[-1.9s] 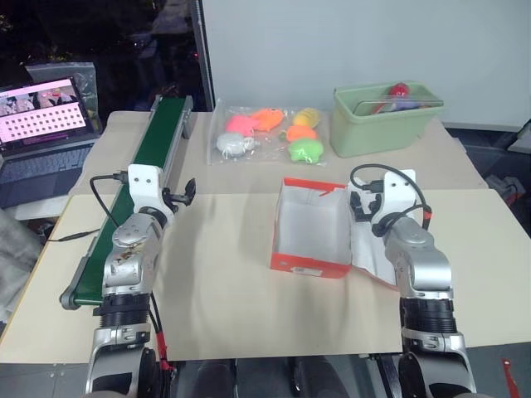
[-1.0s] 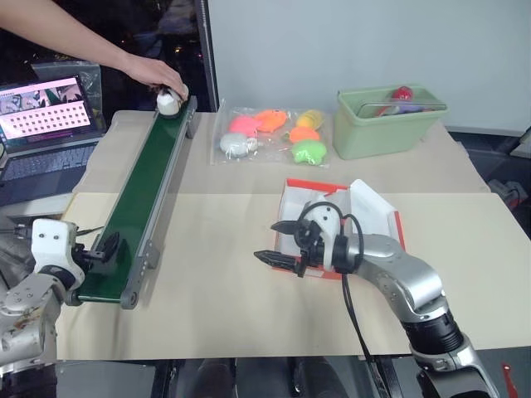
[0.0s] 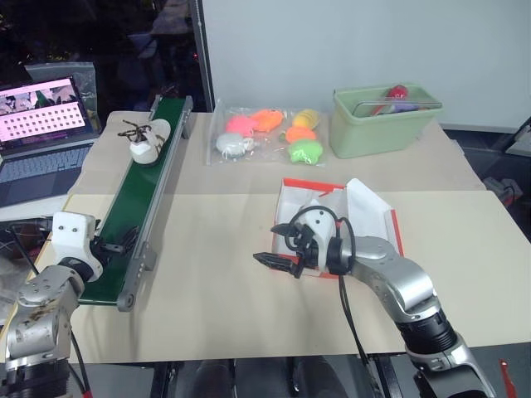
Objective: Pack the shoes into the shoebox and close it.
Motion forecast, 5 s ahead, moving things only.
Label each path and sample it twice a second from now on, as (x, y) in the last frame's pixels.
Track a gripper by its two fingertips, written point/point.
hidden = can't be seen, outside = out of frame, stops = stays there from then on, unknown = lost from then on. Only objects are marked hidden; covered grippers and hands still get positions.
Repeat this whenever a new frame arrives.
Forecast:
white shoe with brown laces: (149, 142) (137, 172) (131, 197) (180, 191) (228, 184) (257, 178) (263, 167) (287, 140) (317, 192) (333, 230) (327, 234)
red shoebox with hinged lid: (314, 229) (314, 229) (314, 229) (314, 229) (314, 229) (314, 229) (314, 229) (314, 229) (314, 229) (322, 231) (326, 229)
left gripper: (94, 225)/(137, 226) (100, 224)/(142, 228) (109, 224)/(149, 229) (157, 214)/(190, 221) (205, 204)/(231, 214) (233, 197)/(257, 207) (233, 194)/(258, 207) (239, 202)/(266, 222) (243, 207)/(269, 233) (247, 213)/(274, 240) (247, 216)/(273, 243)
right gripper: (253, 255)/(270, 230) (254, 255)/(271, 230) (255, 255)/(271, 230) (251, 223)/(265, 204) (248, 191)/(259, 179) (244, 171)/(253, 163) (246, 165)/(254, 158) (268, 142)/(275, 135) (301, 196)/(305, 189) (316, 238)/(319, 230) (311, 242)/(312, 234)

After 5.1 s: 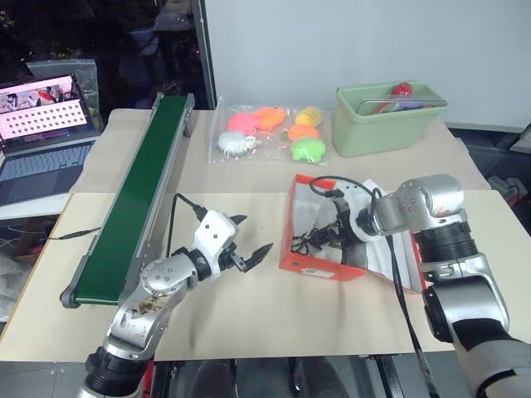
white shoe with brown laces: hidden hidden hidden hidden (155, 84) (163, 112) (156, 134) (143, 163) (134, 181) (127, 197) (172, 181)
left gripper: (247, 216)/(273, 243) (241, 209)/(266, 235) (136, 182)/(176, 182) (114, 187)/(156, 188) (106, 192)/(148, 193) (112, 193)/(153, 195) (114, 193)/(154, 196) (111, 189)/(150, 192) (109, 196)/(142, 199) (106, 205)/(134, 207) (152, 190)/(176, 193)
right gripper: (309, 241)/(310, 233) (299, 214)/(302, 206) (250, 171)/(272, 154) (250, 225)/(268, 199) (249, 265)/(263, 231) (249, 260)/(265, 228) (249, 260)/(265, 227) (249, 260)/(265, 227) (249, 257)/(265, 225) (250, 255)/(266, 223) (252, 219)/(267, 196)

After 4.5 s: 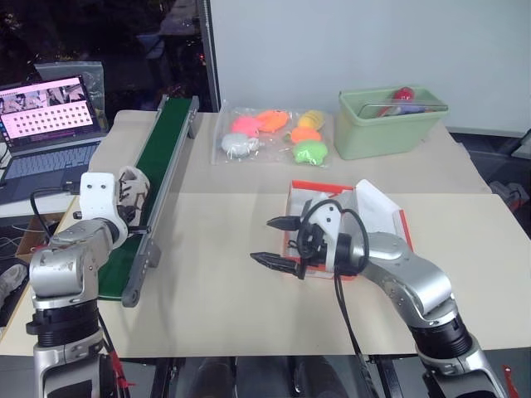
white shoe with brown laces: (315, 231) (315, 231) (315, 231) (315, 231) (315, 231) (315, 231) (315, 231) (315, 231) (319, 232) (332, 229) (348, 215)
white shoe with brown laces: (127, 197) (172, 181) (216, 164) (252, 150) (251, 148) (250, 147) (256, 139) (306, 184) (309, 205) (329, 195) (330, 177)
red shoebox with hinged lid: (322, 231) (322, 231) (322, 231) (322, 231) (322, 231) (322, 231) (322, 231) (322, 231) (325, 233) (330, 232) (351, 218)
left gripper: (106, 205)/(134, 207) (152, 190)/(176, 193) (198, 175)/(218, 178) (234, 162)/(251, 166) (233, 161)/(249, 164) (232, 160)/(248, 164) (233, 162)/(262, 173) (248, 177)/(269, 190) stops
right gripper: (250, 255)/(266, 223) (252, 219)/(267, 196) (253, 184)/(267, 170) (253, 155)/(265, 148) (252, 152)/(263, 147) (251, 152)/(262, 147) (261, 145)/(271, 142) (312, 181)/(319, 176) (316, 200)/(322, 194) (335, 191)/(342, 184) (336, 173)/(343, 167)

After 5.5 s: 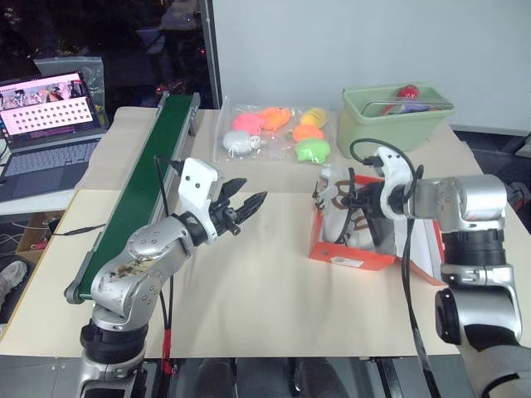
white shoe with brown laces: (353, 218) (340, 233) (336, 244) (334, 249) (326, 250) (322, 246) (326, 244) (325, 241) (324, 242) (312, 240) (293, 236)
white shoe with brown laces: (334, 203) (316, 231) (315, 253) (318, 265) (309, 266) (303, 259) (306, 255) (304, 250) (303, 251) (290, 249) (268, 245)
red shoebox with hinged lid: (354, 221) (336, 237) (331, 251) (331, 260) (323, 260) (319, 255) (324, 251) (324, 248) (323, 248) (310, 246) (288, 242)
left gripper: (247, 178)/(267, 192) (244, 191)/(261, 209) (241, 214)/(255, 236) (247, 232)/(259, 258) (251, 235)/(263, 261) (253, 233)/(265, 259) (253, 234)/(264, 260) (253, 235)/(265, 262) (257, 238)/(268, 265) (254, 235)/(266, 262) (249, 229)/(262, 255)
right gripper: (341, 201)/(347, 195) (322, 229)/(328, 222) (319, 249)/(323, 241) (320, 261)/(322, 252) (308, 261)/(311, 252) (318, 256)/(323, 246) (362, 258)/(370, 244) (405, 294)/(414, 279) (388, 285)/(394, 279) (371, 268)/(376, 265) (352, 252)/(355, 248)

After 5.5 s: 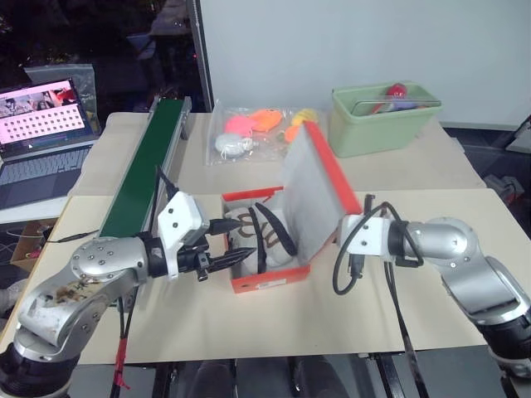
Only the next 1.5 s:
left gripper: (243, 223)/(257, 249) (236, 228)/(249, 254) (227, 234)/(239, 259) (221, 238)/(231, 264)
right gripper: (332, 237)/(334, 231) (300, 236)/(302, 230) (272, 233)/(275, 228) (254, 235)/(257, 231)

